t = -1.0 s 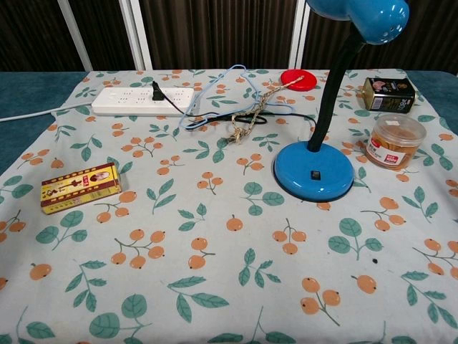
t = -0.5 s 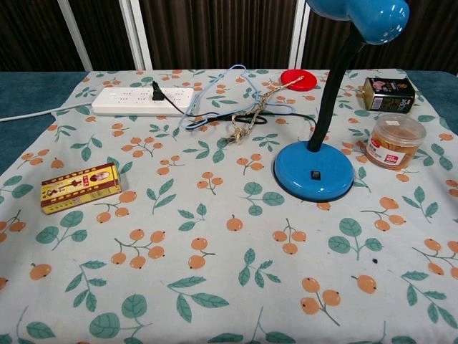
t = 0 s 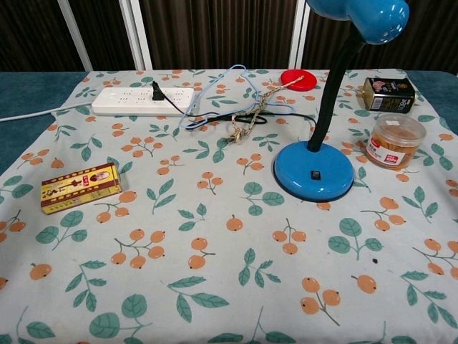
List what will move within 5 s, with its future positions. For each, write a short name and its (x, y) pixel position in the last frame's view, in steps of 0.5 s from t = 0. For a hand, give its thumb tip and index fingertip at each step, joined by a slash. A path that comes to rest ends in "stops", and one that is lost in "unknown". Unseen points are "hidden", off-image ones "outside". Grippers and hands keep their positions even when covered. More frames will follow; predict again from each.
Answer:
black and silver robot hand: outside outside (430, 176)/(401, 133) (371, 191)/(330, 157) (358, 195)/(317, 163) (355, 199)/(317, 169) (353, 201)/(315, 171) (351, 201)/(314, 172) (354, 196)/(316, 169) (410, 166)/(374, 105) outside

